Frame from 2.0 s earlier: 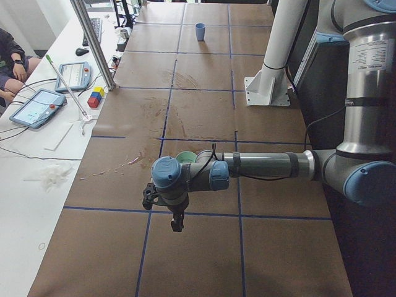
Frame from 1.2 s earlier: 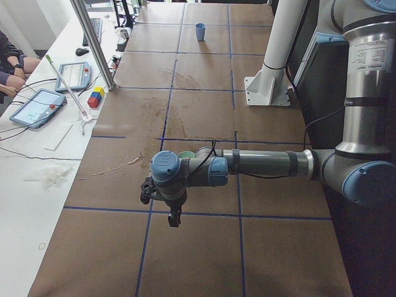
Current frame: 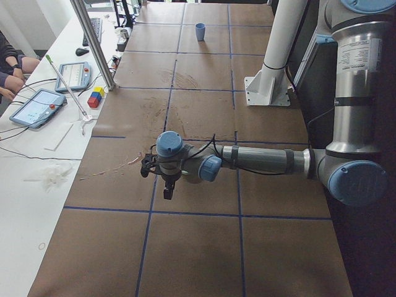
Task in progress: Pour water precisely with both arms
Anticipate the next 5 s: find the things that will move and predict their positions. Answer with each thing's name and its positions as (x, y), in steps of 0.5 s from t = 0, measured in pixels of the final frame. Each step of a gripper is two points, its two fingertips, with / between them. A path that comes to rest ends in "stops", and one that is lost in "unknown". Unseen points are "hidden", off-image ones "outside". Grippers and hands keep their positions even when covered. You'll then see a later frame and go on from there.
green bowl: hidden hidden (186, 161) (186, 160) (186, 158) (186, 134) (186, 109) (186, 84) (186, 84) (187, 86) hidden
robot's left gripper: (170, 196)/(174, 176) (181, 183)/(182, 165) (187, 180)/(187, 163) (189, 178)/(189, 167) (188, 168)/(188, 168) (177, 146)/(177, 145) (179, 112)/(179, 111) (189, 92)/(189, 92) (190, 91)/(190, 90) (190, 93)/(189, 92) (187, 97)/(185, 87)

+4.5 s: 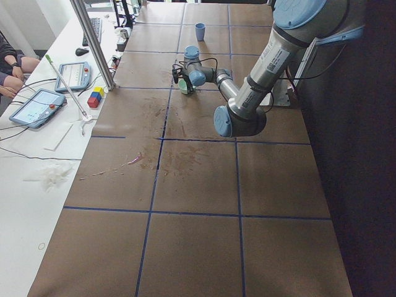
robot's left gripper: (190, 93)/(189, 92) (187, 98)/(185, 88) (181, 110)/(181, 98) (182, 115)/(183, 102) stops
robot's right gripper: (205, 3)/outside (205, 3)/outside (204, 5)/(202, 0) (203, 9)/(202, 4) (206, 14)/(205, 8) (209, 24)/(209, 18) (209, 29)/(210, 23) (208, 34)/(209, 28) (205, 36)/(206, 30) (202, 36)/(204, 29) (200, 38)/(202, 31)

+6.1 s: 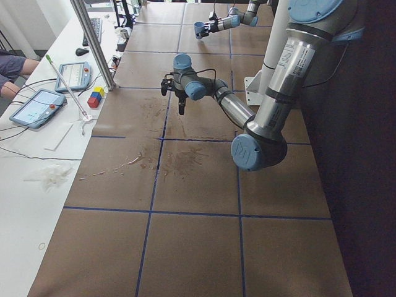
blue cup: (199, 30) (199, 30) (195, 37) (193, 44) (191, 52) (190, 56) (189, 56) hidden hidden hidden hidden
robot's right gripper: (198, 36)/(200, 30) (198, 37)/(199, 30) (194, 45)/(194, 37) (191, 57)/(190, 47) (189, 64)/(188, 53) (189, 66)/(187, 54) (189, 66)/(186, 55) (188, 69)/(186, 57) stops

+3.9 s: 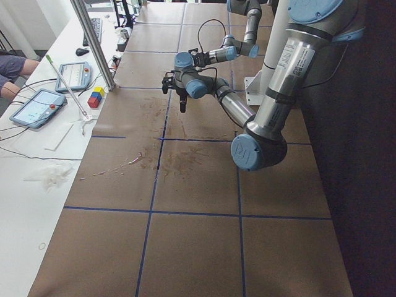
blue cup: hidden hidden hidden hidden hidden hidden hidden hidden (183, 37) (181, 32) (180, 22)
robot's right gripper: (188, 71)/(185, 60) (188, 71)/(185, 60) (188, 71)/(185, 60) (188, 71)/(185, 60) (188, 70)/(185, 59) (188, 70)/(185, 59) (187, 70)/(185, 58) (185, 64)/(183, 52) (183, 53)/(181, 43) (181, 42)/(181, 32) (180, 32)/(182, 24)

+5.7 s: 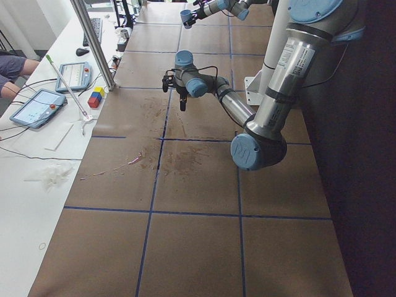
blue cup: (186, 19) (188, 22) (189, 23) (189, 24) (189, 25) (190, 27) (191, 30) stops
robot's right gripper: (186, 26)/(188, 20) (188, 29)/(190, 23) (188, 29)/(191, 23) (189, 30)/(191, 24) (189, 30)/(192, 25) (190, 35)/(192, 29) (190, 37)/(193, 31) (191, 37)/(193, 31) (191, 37)/(193, 30) (191, 37)/(193, 30) (189, 33)/(192, 27)

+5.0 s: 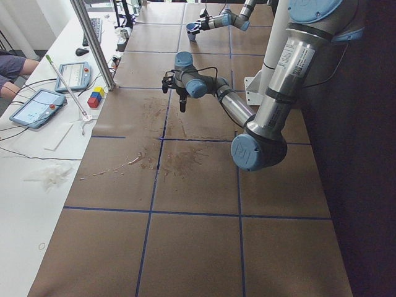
robot's left gripper: (183, 112)/(184, 99) (183, 112)/(184, 99) (183, 111)/(184, 98) (183, 111)/(184, 98) (183, 110)/(184, 97) (183, 104)/(183, 92) (184, 96)/(183, 84) (186, 92)/(185, 80) (188, 93)/(187, 82) (190, 95)/(188, 85) (190, 96)/(188, 87)
robot's right gripper: (189, 33)/(192, 26) (189, 32)/(192, 25) (190, 29)/(193, 22) (189, 27)/(192, 20) (185, 22)/(187, 14) (186, 14)/(186, 6) (189, 3)/outside (195, 0)/outside (199, 0)/outside stops

